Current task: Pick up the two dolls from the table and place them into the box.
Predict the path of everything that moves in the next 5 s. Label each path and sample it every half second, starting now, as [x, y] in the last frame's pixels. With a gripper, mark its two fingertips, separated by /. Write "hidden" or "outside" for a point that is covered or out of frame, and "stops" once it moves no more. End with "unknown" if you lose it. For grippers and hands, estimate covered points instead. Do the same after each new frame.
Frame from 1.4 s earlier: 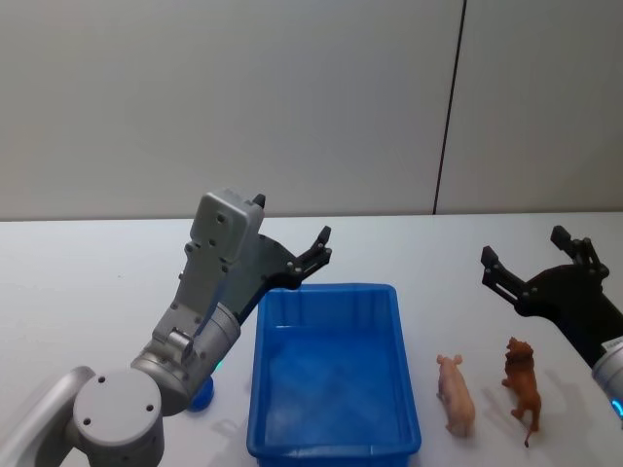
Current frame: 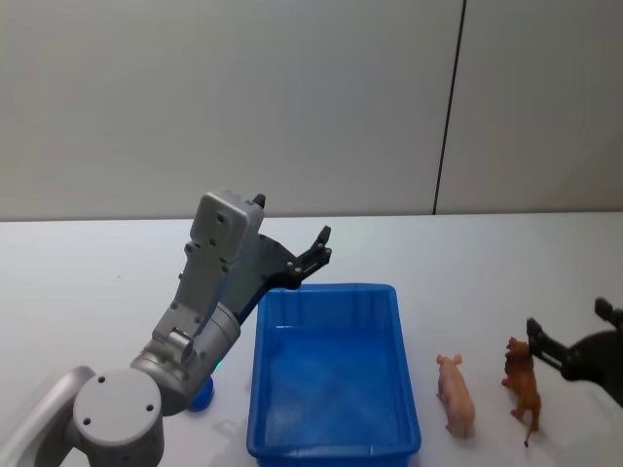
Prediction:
brown toy lion: [522, 382] [522, 382] [525, 381] [529, 380] [531, 379] [529, 365] [502, 339] [444, 329] [386, 319] [352, 332] [335, 359]
robot's right gripper: [531, 327]/[595, 307] [518, 369]/[578, 347] [504, 385]/[563, 365] [511, 386]/[551, 373] [520, 385]/[542, 378] [519, 374]/[541, 368] [503, 330]/[525, 323] [455, 312]/[476, 303] [374, 323]/[394, 313] [322, 329]/[357, 310] [334, 315]/[389, 288]

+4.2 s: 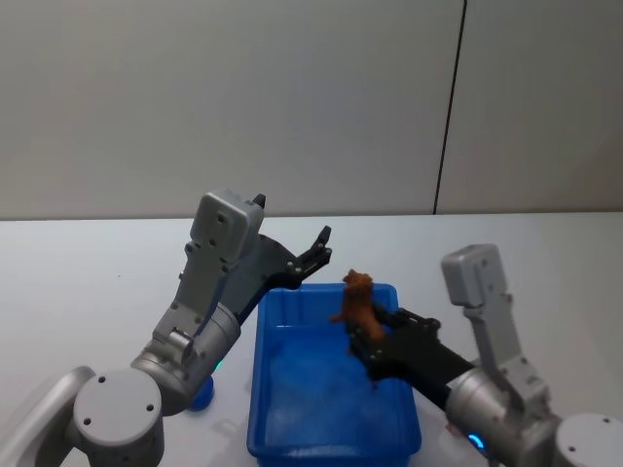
brown toy lion: [362, 315] [345, 342] [328, 370] [321, 380] stops
pink toy pig: [456, 395] [456, 395] [456, 395] [456, 395] [456, 395] [456, 395] [456, 395] [456, 395] [453, 394] [446, 391] [435, 365]
robot's right gripper: [350, 325]/[371, 314] [312, 332]/[357, 307] [369, 302]/[423, 276] [435, 321]/[487, 295] [466, 357]/[518, 328] [476, 392]/[529, 362] [460, 407]/[513, 379] [441, 415]/[493, 388] [425, 417]/[470, 392] [430, 412]/[453, 399] [442, 389]/[462, 378]

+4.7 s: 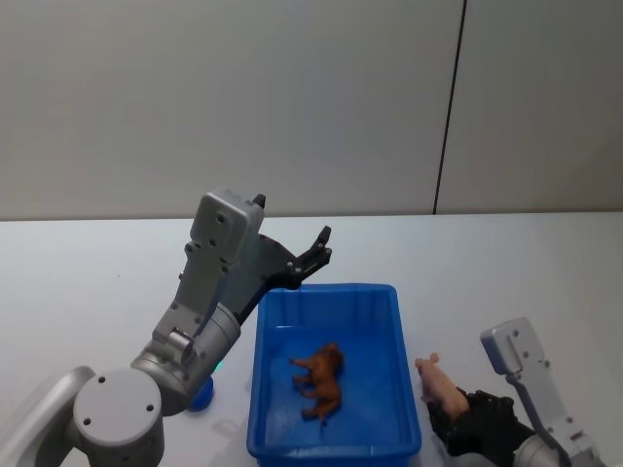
brown toy lion: [321, 380] [321, 380] [321, 380] [315, 379] [303, 378] stops
pink toy pig: [443, 390] [430, 349] [417, 308] [399, 313] [374, 381] [360, 418] stops
robot's left gripper: [261, 196]/[323, 228] [261, 196]/[323, 228] [261, 196]/[323, 228] [261, 196]/[323, 228] [261, 196]/[323, 228] [261, 196]/[323, 228] [261, 196]/[323, 228] [261, 196]/[323, 228] [261, 196]/[323, 228] [261, 196]/[323, 228] [254, 207]/[316, 238]
robot's right gripper: [433, 409]/[452, 398] [447, 371]/[468, 361] [429, 318]/[450, 307] [371, 304]/[390, 291] [313, 310]/[348, 287] [320, 306]/[367, 276] [403, 284]/[454, 259] [510, 269]/[569, 251] [512, 265]/[574, 247] [487, 256]/[552, 236] [487, 256]/[552, 235]

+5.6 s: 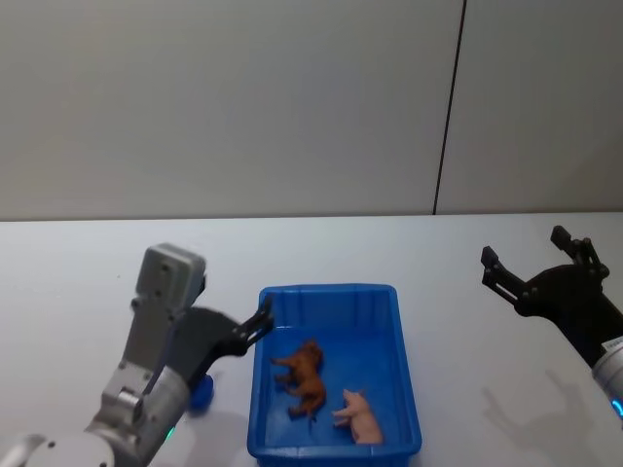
small rounded blue toy: [196, 387] [196, 387] [196, 387] [196, 387] [198, 386] [200, 386] [200, 385] [201, 385] [202, 351] [227, 302] [274, 286]
robot's left gripper: [202, 276]/[265, 297] [142, 327]/[207, 337] [142, 356]/[204, 365] [158, 371]/[216, 382] [171, 372]/[225, 386] [183, 368]/[236, 384] [187, 370]/[229, 382] [191, 370]/[225, 381] [196, 336]/[226, 346] [223, 282]/[249, 293] [278, 272]/[297, 283]

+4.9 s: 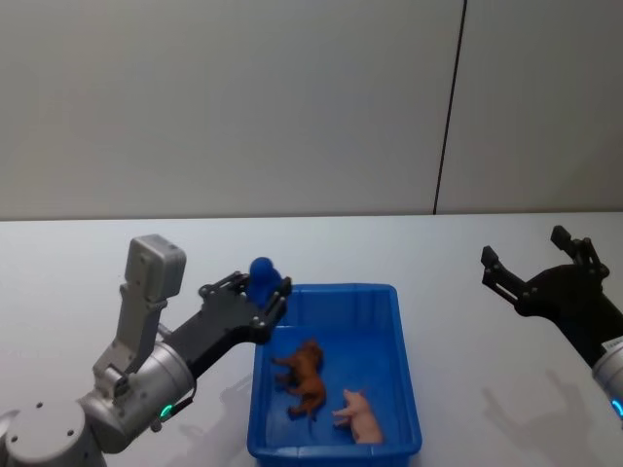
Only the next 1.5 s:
small rounded blue toy: [264, 282] [312, 304] [362, 362] [349, 360]
robot's left gripper: [266, 269]/[287, 280] [316, 289]/[340, 306] [345, 312]/[382, 342] [329, 296]/[369, 325]

